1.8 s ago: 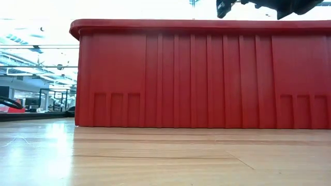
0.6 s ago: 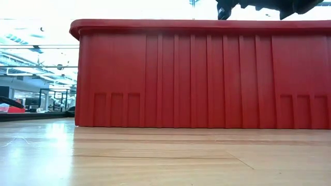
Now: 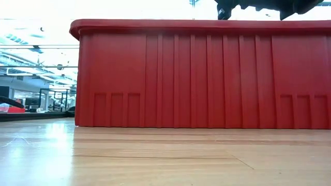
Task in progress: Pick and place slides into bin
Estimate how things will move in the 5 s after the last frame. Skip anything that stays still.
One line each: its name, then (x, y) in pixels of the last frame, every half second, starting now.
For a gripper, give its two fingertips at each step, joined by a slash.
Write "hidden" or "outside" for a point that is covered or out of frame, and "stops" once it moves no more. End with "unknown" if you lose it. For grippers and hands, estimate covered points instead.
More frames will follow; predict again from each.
black slide sandal: hidden hidden hidden hidden hidden hidden hidden (1, 80) (18, 31) (48, 5) (87, 1)

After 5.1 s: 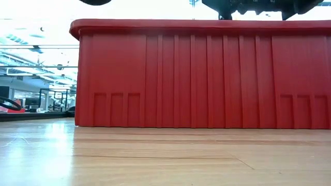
black slide sandal: (95, 1) (108, 3) (128, 6) (133, 15) (132, 23) (131, 29) hidden hidden hidden hidden hidden
left gripper: outside outside outside (130, 5)/(129, 8) (133, 21)/(132, 23) (135, 38)/(134, 40) (136, 50)/(135, 52) (137, 56)/(136, 58) (138, 62)/(137, 64) (139, 63)/(138, 66) (139, 59)/(138, 62)
right gripper: (202, 1)/(207, 0) (201, 0)/(207, 0) (198, 6)/(202, 0) (199, 16)/(203, 18) (203, 26)/(208, 29) (209, 32)/(213, 35) (211, 34)/(215, 37) (211, 35)/(215, 38) (211, 35)/(216, 38) (212, 38)/(216, 41) (213, 41)/(217, 44)

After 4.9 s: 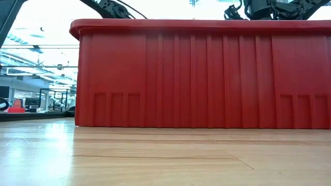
left gripper: (140, 61)/(139, 64) (136, 51)/(137, 54) (133, 41)/(134, 46) (130, 32)/(132, 37) (131, 23)/(132, 29) (134, 18)/(134, 24) (127, 11)/(127, 18) (117, 3)/(118, 14) (114, 0)/(116, 10) (106, 0)/(110, 0) (90, 0)/(97, 1)
right gripper: (213, 41)/(217, 44) (213, 41)/(217, 44) (213, 41)/(217, 44) (209, 35)/(214, 37) (204, 18)/(209, 20) (208, 8)/(214, 6) (214, 2)/(221, 0) (218, 0)/(226, 0) (231, 3)/(239, 0) (269, 16)/(275, 0) (278, 20)/(277, 0)

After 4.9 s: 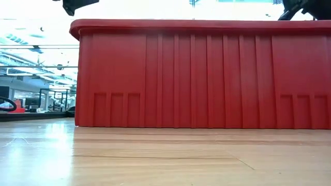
left gripper: (93, 0)/(99, 0) (79, 0)/(88, 3) (65, 0)/(78, 4) (60, 0)/(76, 6) (56, 0)/(76, 9) (59, 4)/(76, 18) (67, 24)/(79, 36) (68, 32)/(79, 42) stops
right gripper: (278, 20)/(277, 0) (279, 19)/(280, 0) (280, 19)/(282, 0) (280, 20)/(281, 0) (280, 21)/(279, 0) (274, 0)/(287, 0) (263, 5)/(272, 0) (260, 6)/(268, 0) stops

